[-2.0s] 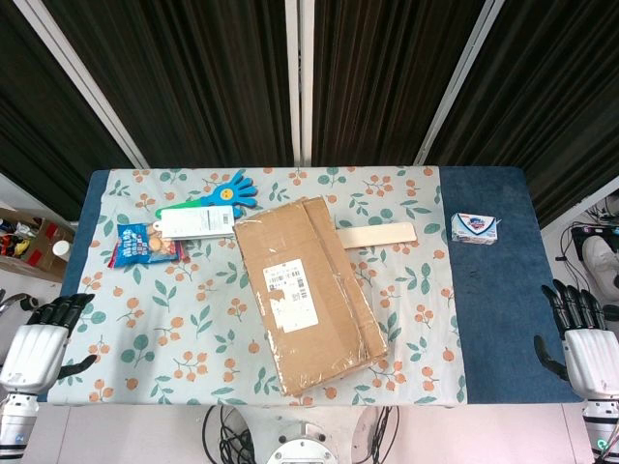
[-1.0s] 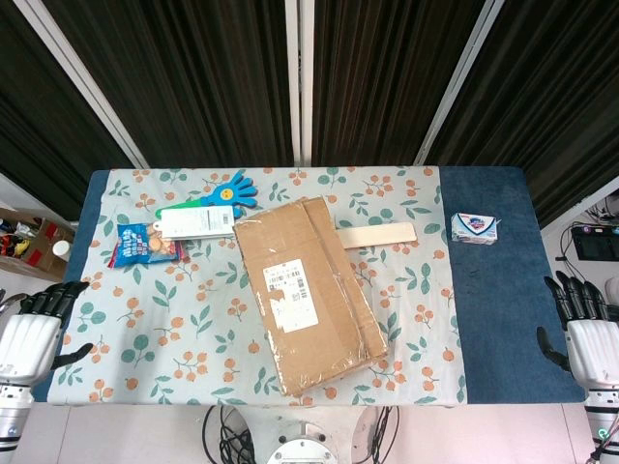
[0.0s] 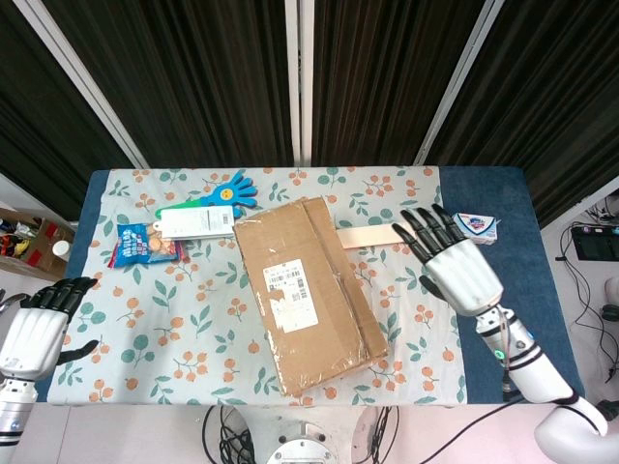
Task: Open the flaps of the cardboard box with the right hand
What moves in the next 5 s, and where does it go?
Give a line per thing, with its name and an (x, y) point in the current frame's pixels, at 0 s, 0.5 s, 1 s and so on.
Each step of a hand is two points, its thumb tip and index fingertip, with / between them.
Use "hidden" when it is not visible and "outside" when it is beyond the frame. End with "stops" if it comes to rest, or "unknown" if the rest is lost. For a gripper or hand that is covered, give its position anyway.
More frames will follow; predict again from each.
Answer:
cardboard box: (308, 296) (308, 296) (306, 296) (298, 296) (279, 300) (296, 298) (301, 297) stops
left robot hand: (98, 342)/(97, 280) (90, 344)/(86, 282) (86, 347)/(82, 285) (81, 347)/(76, 286) (75, 348)/(69, 286) (71, 348)/(64, 287) stops
right robot hand: (421, 277)/(393, 225) (354, 283)/(320, 239) (338, 290)/(301, 241) (307, 296)/(264, 247) (252, 317)/(204, 272) (249, 320)/(202, 290) (270, 326)/(251, 316) (278, 332)/(268, 327) (280, 334)/(271, 329) (280, 332)/(270, 327) (282, 329)/(270, 323)

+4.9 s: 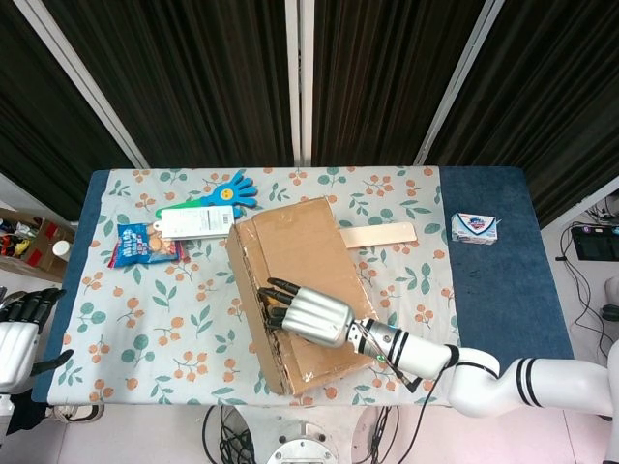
cardboard box: (304, 296) (309, 294) (316, 291) (335, 281) (321, 294) (321, 294) (321, 294) (321, 294) (318, 288) (313, 275) (319, 290)
left robot hand: (73, 351)/(66, 291) (74, 351)/(69, 291) (81, 350)/(76, 290) (93, 349)/(93, 289) (105, 344)/(107, 285) (104, 346)/(105, 286) (82, 351)/(77, 290) (70, 349)/(63, 288) (57, 349)/(48, 287) (58, 348)/(48, 288) (66, 349)/(58, 288)
right robot hand: (280, 329)/(267, 324) (294, 324)/(284, 315) (333, 296)/(321, 286) (427, 270)/(409, 264) (508, 265)/(470, 227) (427, 270)/(399, 228) (343, 286)/(310, 235) (317, 267)/(282, 206) (287, 201)/(253, 140) (264, 186)/(230, 126) (293, 222)/(278, 202)

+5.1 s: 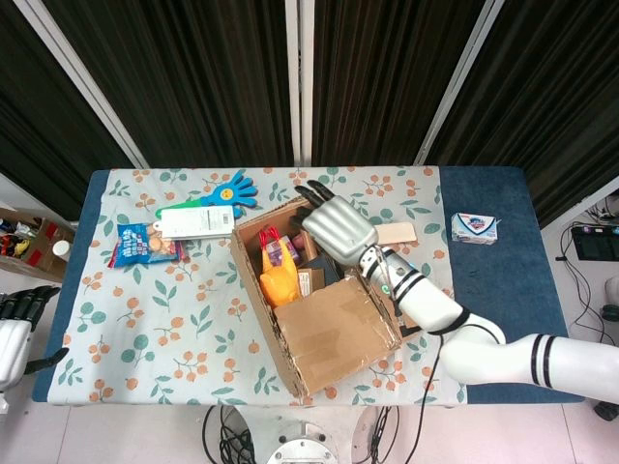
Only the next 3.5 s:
cardboard box: (321, 294) (320, 294) (319, 294) (318, 294) (319, 296) (320, 296) (326, 313) (324, 301)
left robot hand: (68, 349)/(60, 288) (69, 351)/(61, 290) (67, 352)/(60, 292) (69, 351)/(61, 291) (78, 346)/(72, 287) (83, 346)/(77, 286) (89, 349)/(84, 288) (86, 351)/(81, 291)
right robot hand: (301, 231)/(291, 220) (339, 284)/(320, 263) (336, 294)/(314, 277) (334, 299)/(311, 284) (341, 312)/(311, 299) (360, 350)/(312, 337) (398, 382)/(339, 362) (444, 311)/(398, 270)

